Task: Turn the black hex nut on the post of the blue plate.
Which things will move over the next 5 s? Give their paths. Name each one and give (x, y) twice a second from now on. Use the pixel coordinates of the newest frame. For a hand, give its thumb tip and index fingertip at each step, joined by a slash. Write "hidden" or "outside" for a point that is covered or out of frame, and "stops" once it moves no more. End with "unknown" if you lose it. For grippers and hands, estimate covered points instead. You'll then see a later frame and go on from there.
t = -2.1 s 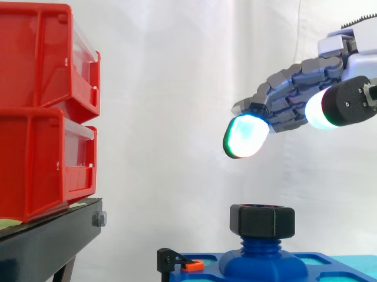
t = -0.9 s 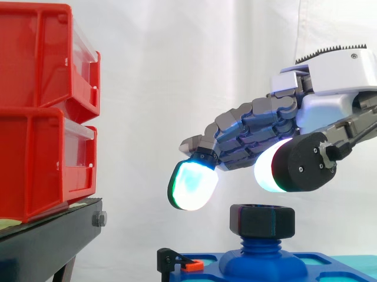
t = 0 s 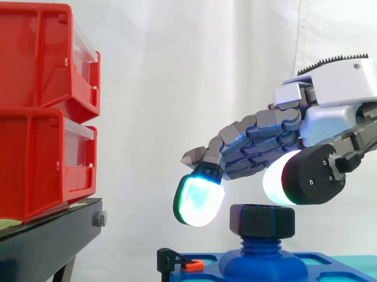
five-fingered robot hand: (265, 184)/(195, 224) (266, 186)/(199, 227) (272, 194)/(204, 238) (275, 199)/(209, 244) (276, 199)/(211, 243) (274, 194)/(213, 239) (272, 187)/(216, 235) (276, 180)/(222, 230) (289, 180)/(235, 232) (303, 180)/(247, 233) (311, 163)/(257, 218)

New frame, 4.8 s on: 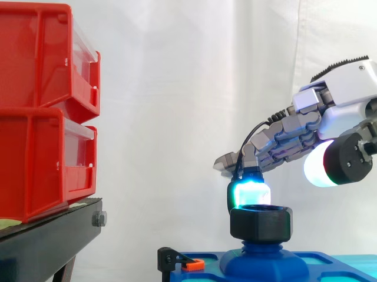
five-fingered robot hand: (306, 169)/(252, 222) (319, 153)/(265, 211) (334, 148)/(287, 208) (310, 131)/(256, 196) (286, 114)/(225, 184) (270, 118)/(196, 179) (282, 181)/(192, 215) (280, 171)/(199, 220) (281, 167)/(206, 224) (282, 165)/(213, 225) (286, 161)/(219, 222)

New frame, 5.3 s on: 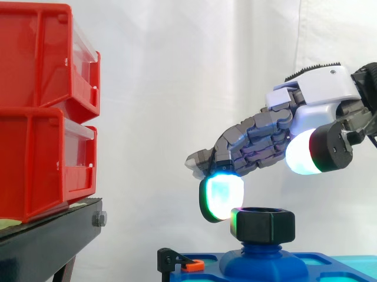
five-fingered robot hand: (288, 156)/(221, 220) (307, 166)/(227, 225) (321, 161)/(243, 221) (342, 151)/(272, 217) (361, 133)/(292, 202) (346, 70)/(266, 145) (320, 79)/(236, 148) (295, 108)/(212, 169) (282, 135)/(201, 191) (273, 154)/(194, 204) (277, 174)/(197, 216)

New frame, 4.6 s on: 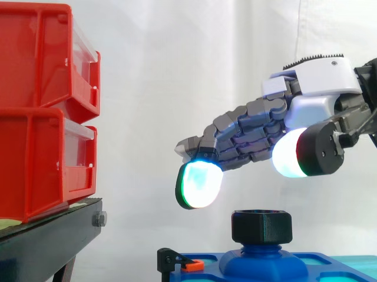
five-fingered robot hand: (274, 156)/(195, 207) (278, 179)/(197, 218) (278, 191)/(200, 222) (278, 204)/(203, 225) (278, 210)/(206, 228) (276, 191)/(208, 229) (273, 172)/(210, 229) (275, 168)/(213, 229) (285, 166)/(220, 228) (303, 163)/(235, 227) (332, 157)/(265, 226)

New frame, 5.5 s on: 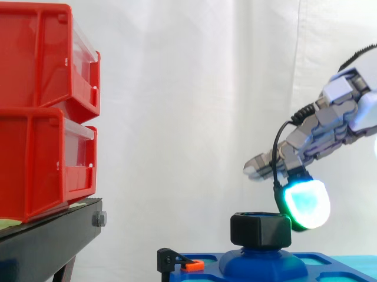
five-fingered robot hand: (376, 152)/(311, 227) (342, 109)/(265, 184) (307, 95)/(217, 158) (286, 167)/(180, 192) (281, 192)/(177, 213) (280, 185)/(187, 219) (284, 188)/(194, 225) (285, 187)/(202, 232) (284, 184)/(206, 234) (284, 182)/(209, 236) (285, 179)/(211, 234)

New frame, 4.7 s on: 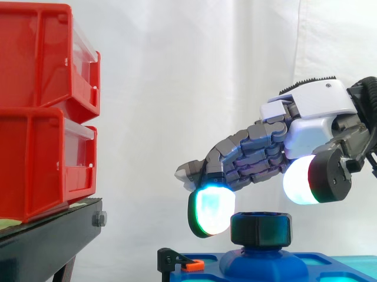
five-fingered robot hand: (285, 182)/(210, 236) (285, 177)/(212, 233) (289, 182)/(216, 236) (300, 191)/(224, 243) (315, 196)/(235, 248) (326, 193)/(249, 246) (341, 188)/(268, 239) (353, 179)/(282, 231) (359, 166)/(287, 221) (349, 153)/(277, 213) (313, 143)/(243, 207)

